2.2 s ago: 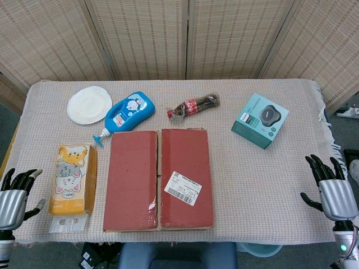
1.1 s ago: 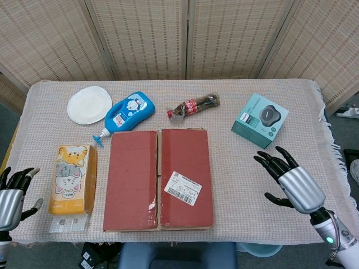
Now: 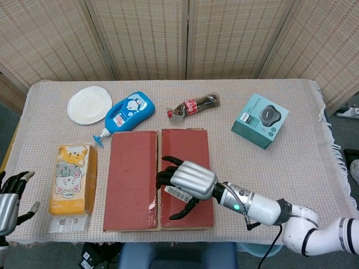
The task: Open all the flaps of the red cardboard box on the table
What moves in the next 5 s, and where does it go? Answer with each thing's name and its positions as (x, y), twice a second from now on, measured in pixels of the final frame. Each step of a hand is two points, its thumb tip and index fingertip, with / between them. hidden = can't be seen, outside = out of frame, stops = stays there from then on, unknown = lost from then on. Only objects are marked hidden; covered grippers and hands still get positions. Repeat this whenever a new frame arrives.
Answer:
left robot hand: (38, 203)/(34, 173) (36, 204)/(31, 173) (35, 204)/(31, 173) (36, 202)/(32, 171) (38, 195)/(34, 164) (48, 190)/(47, 158) (74, 188)/(79, 155) (121, 205)/(133, 170) (150, 217)/(165, 186) (159, 222)/(172, 193) (158, 222)/(166, 194)
right robot hand: (171, 218)/(158, 188) (158, 224)/(151, 199) (158, 226)/(156, 203) (164, 225)/(165, 202) (178, 218)/(182, 193) (209, 216)/(214, 190) (243, 208)/(250, 186) (254, 206)/(262, 187) (258, 204)/(266, 186) (262, 203)/(269, 186) (265, 203)/(271, 187)

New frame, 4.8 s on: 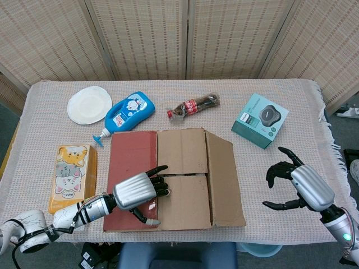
left robot hand: (159, 222)/(168, 194) (155, 221)/(160, 194) (145, 214)/(147, 186) (120, 202)/(119, 174) (98, 187)/(93, 163) (88, 177)/(83, 156) (95, 177)/(93, 144) (98, 177)/(97, 142) (98, 177)/(96, 142) stops
right robot hand: (264, 203)/(270, 187) (266, 203)/(273, 187) (271, 201)/(277, 184) (272, 199)/(278, 183) (273, 199)/(279, 182) (266, 200)/(270, 180) (237, 193)/(226, 155) (210, 184)/(194, 144) (191, 177)/(175, 141) (185, 168)/(170, 128) (187, 133)/(178, 92)

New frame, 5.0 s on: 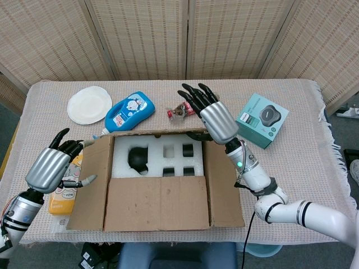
left robot hand: (95, 177)/(94, 142) (94, 177)/(93, 144) (95, 177)/(94, 145) (95, 177)/(94, 146) (94, 178)/(94, 147) (92, 178)/(91, 148) (91, 178)/(90, 148) (93, 178)/(92, 148) (92, 177)/(91, 146) (91, 178)/(90, 146) (86, 174)/(85, 145)
right robot hand: (187, 133)/(178, 92) (205, 108)/(204, 66) (213, 133)/(209, 90) (215, 176)/(206, 135) (202, 200)/(193, 164) (193, 206)/(183, 171) (191, 205)/(181, 175) (197, 197)/(185, 177) (236, 224)/(197, 212) (241, 249)/(199, 240) (238, 253)/(199, 242)

